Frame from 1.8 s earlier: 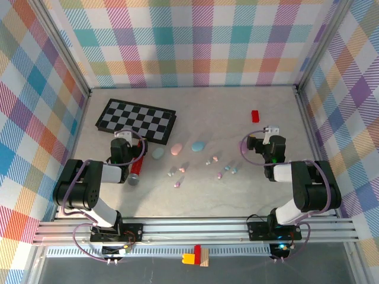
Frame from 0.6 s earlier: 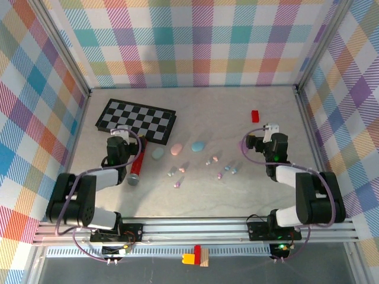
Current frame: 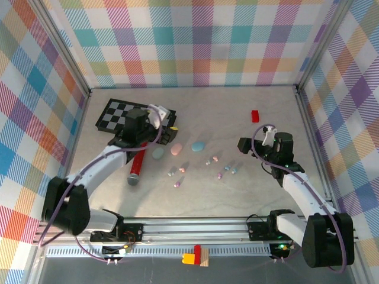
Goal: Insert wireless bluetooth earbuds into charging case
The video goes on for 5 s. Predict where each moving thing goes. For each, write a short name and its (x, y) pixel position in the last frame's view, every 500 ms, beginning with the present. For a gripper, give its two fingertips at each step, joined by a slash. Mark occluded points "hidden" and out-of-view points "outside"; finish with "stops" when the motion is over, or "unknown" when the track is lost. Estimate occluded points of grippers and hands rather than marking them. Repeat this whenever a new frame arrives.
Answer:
blue charging case: (198, 146) (198, 146) (198, 146) (198, 146) (198, 146) (198, 146) (199, 146) (206, 143) (210, 142) stops
robot's left gripper: (158, 115)/(175, 129) (189, 130)/(196, 146) (195, 140)/(198, 152) (198, 143)/(201, 152) (198, 146)/(200, 152) (198, 145)/(200, 154) (197, 147)/(199, 153) (207, 136)/(208, 142) (212, 144)/(213, 151) stops
robot's right gripper: (243, 138)/(260, 141) (229, 149)/(241, 154) (225, 152)/(237, 158) (225, 152)/(237, 158) (227, 149)/(240, 156) (227, 148)/(240, 155) (227, 143)/(239, 151) (221, 141)/(226, 148) (216, 137)/(219, 143) (214, 138)/(216, 142) (214, 140)/(215, 142)

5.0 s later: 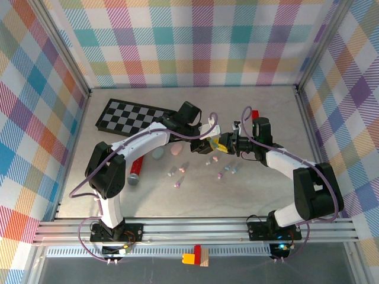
blue charging case: (211, 143) (214, 134) (216, 123) (216, 119) (217, 119) (217, 119) (214, 122) (212, 125) (212, 127) (211, 127) (210, 130)
robot's left gripper: (213, 142)/(214, 150) (206, 128)/(213, 146) (210, 114)/(215, 132) (215, 113)/(219, 127) (217, 114)/(220, 127) (219, 116)/(221, 125) (219, 119)/(220, 127) (215, 125)/(216, 133) (214, 128)/(214, 135) (213, 128)/(213, 135) (212, 133)/(212, 140)
robot's right gripper: (214, 140)/(215, 142) (217, 130)/(218, 132) (221, 114)/(220, 117) (222, 113)/(220, 116) (222, 113)/(221, 116) (222, 113)/(221, 117) (223, 110)/(223, 120) (211, 132)/(224, 120) (214, 130)/(229, 117) (214, 125)/(231, 113) (214, 122)/(226, 107)

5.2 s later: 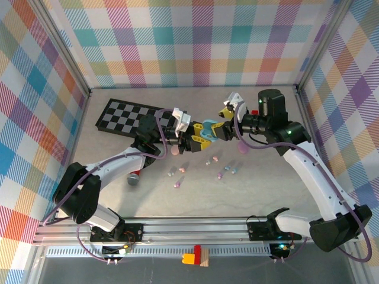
blue charging case: (209, 131) (209, 131) (211, 125) (210, 126) (210, 127) (211, 127) (209, 126) (202, 122) stops
robot's left gripper: (212, 134)/(211, 142) (212, 133)/(211, 142) (212, 129)/(212, 146) (213, 130)/(213, 144) (213, 128)/(213, 140) (213, 130)/(213, 138) (212, 130)/(212, 138) (203, 124)/(204, 132) stops
robot's right gripper: (214, 122)/(222, 110) (215, 122)/(215, 121) (217, 117)/(217, 116) (215, 118)/(216, 117) (215, 118)/(215, 117) (215, 118)/(215, 118) (213, 121)/(224, 107) (243, 117)/(256, 113) (238, 152)/(247, 156) (235, 159)/(243, 164) (233, 162)/(240, 167)

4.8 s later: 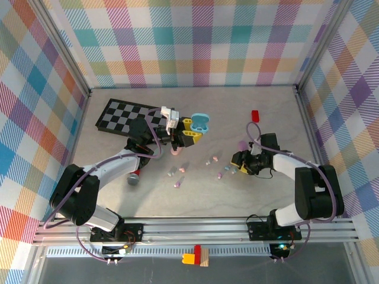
blue earbud: (234, 172) (233, 172) (231, 171) (229, 170) (229, 169) (228, 169) (230, 166) (231, 155) (220, 143) (210, 138) (206, 137)
robot's right gripper: (234, 161)/(241, 166) (233, 165)/(240, 170) (232, 165)/(237, 169) (232, 166)/(235, 169) (230, 165)/(234, 168) (231, 167)/(234, 168) (233, 165)/(236, 166) (237, 151)/(240, 151) (221, 136)/(224, 134) (211, 129)/(214, 127) (209, 128)/(211, 126)

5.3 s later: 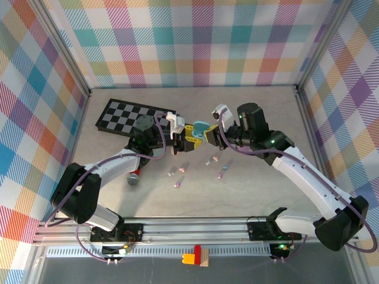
blue charging case: (200, 130) (200, 130) (200, 131) (200, 130) (198, 127) (196, 125) (191, 122) (174, 115) (157, 109) stops
blue earbud: (204, 136) (204, 136) (204, 135) (203, 135) (202, 133) (200, 130) (195, 126) (179, 119) (163, 112) stops
robot's left gripper: (201, 133)/(202, 140) (201, 133)/(202, 140) (201, 133)/(202, 140) (201, 131)/(202, 139) (199, 129)/(200, 137) (197, 127)/(198, 134) (192, 124)/(193, 131) (159, 111)/(163, 117) (155, 110)/(159, 116) stops
robot's right gripper: (207, 130)/(209, 128) (206, 131)/(212, 126) (237, 133)/(246, 131) (230, 160)/(239, 165) (221, 154)/(230, 157) (219, 160)/(227, 162) (223, 164)/(232, 165) (223, 162)/(231, 159) (224, 166)/(229, 162) stops

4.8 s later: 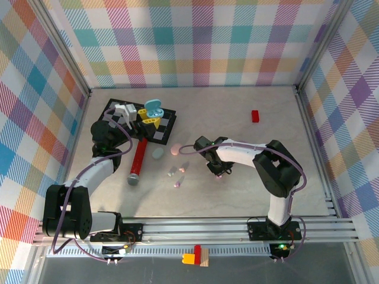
blue charging case: (154, 109) (155, 108) (174, 110) (188, 112) (195, 113) (198, 114) (200, 115) (200, 116) (200, 115) (201, 116) (200, 121)
blue earbud: (159, 112) (160, 111) (179, 113) (193, 116) (199, 118) (201, 119) (203, 120) (203, 121) (204, 121) (204, 121) (203, 124)
blue earbud: hidden hidden (208, 125) (202, 121) (198, 119) (197, 119) (196, 119) (196, 120) (197, 120) (197, 121) (197, 124)
robot's left gripper: (156, 111)/(159, 117) (157, 111)/(161, 117) (176, 113)/(180, 120) (189, 114)/(193, 121) (201, 117)/(205, 124) (202, 116)/(205, 123) (201, 117)/(205, 124) (201, 118)/(205, 125) (201, 117)/(205, 124) (201, 117)/(205, 124) (201, 120)/(204, 128)
robot's right gripper: (224, 166)/(227, 163) (221, 154)/(224, 153) (216, 129)/(219, 129) (203, 109)/(205, 110) (200, 109)/(202, 110) (199, 109)/(201, 110) (198, 111)/(200, 112) (198, 111)/(202, 112) (198, 109)/(204, 110) (201, 108)/(206, 108) (199, 105)/(203, 105)

